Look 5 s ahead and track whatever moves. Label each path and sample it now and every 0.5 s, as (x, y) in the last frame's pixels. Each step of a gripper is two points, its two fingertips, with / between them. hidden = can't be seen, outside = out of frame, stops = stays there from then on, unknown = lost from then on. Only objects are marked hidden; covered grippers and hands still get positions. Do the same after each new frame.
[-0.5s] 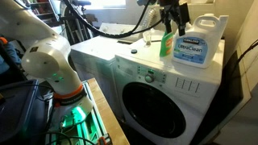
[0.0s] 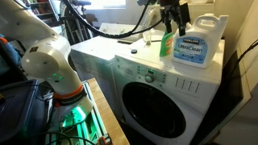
gripper: (183, 36)/(170, 34) (183, 36)/(170, 34) (183, 36)/(170, 34) outside outside outside outside (176, 9)/(162, 12) (172, 18)/(162, 19) (172, 21)/(166, 22) (173, 20)/(168, 20)

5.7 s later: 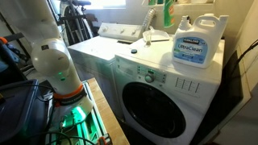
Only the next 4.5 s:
green spray bottle: (168, 8) (148, 1) (130, 4) (119, 14) (113, 26) (111, 32) (109, 34) (105, 38) (104, 41) (103, 44)
gripper: outside outside outside (118, 0)/(114, 2) (112, 14)/(108, 15) (111, 20)/(107, 21) (108, 23)/(105, 24) (103, 25)/(100, 26) (102, 28)/(98, 30) (101, 26)/(96, 29)

